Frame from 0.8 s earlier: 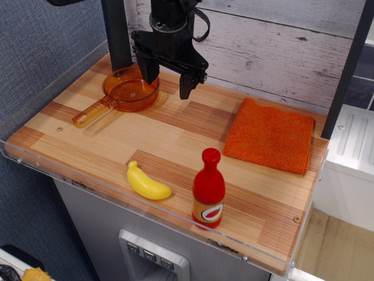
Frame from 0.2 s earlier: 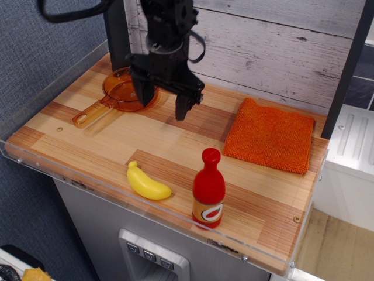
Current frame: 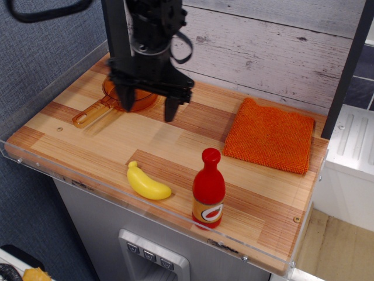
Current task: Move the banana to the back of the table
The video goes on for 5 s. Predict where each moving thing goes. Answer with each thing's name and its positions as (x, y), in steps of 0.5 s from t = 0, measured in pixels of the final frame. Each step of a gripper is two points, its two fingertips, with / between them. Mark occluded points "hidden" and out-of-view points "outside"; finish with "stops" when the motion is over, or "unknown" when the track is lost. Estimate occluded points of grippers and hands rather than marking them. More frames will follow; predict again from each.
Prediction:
yellow toy banana: (147, 184) (147, 184) (147, 184) (148, 184) (151, 184) (150, 172) (149, 153) (148, 123) (153, 102) (176, 94) (197, 104)
black robot gripper: (128, 111)/(168, 122) (122, 150)/(166, 146) (121, 178)/(166, 165) (127, 190)/(169, 175) (134, 198)/(168, 185) (134, 184)/(163, 173) (133, 163)/(159, 154) (133, 134)/(157, 126) (139, 112)/(163, 104) (162, 103)/(183, 96) (184, 111)/(204, 105)

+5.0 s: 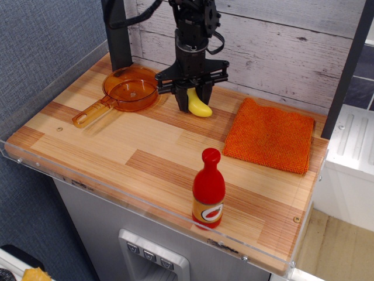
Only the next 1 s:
black robot gripper: (184, 111)/(204, 105) (178, 99)/(206, 93) (172, 87)/(208, 80)

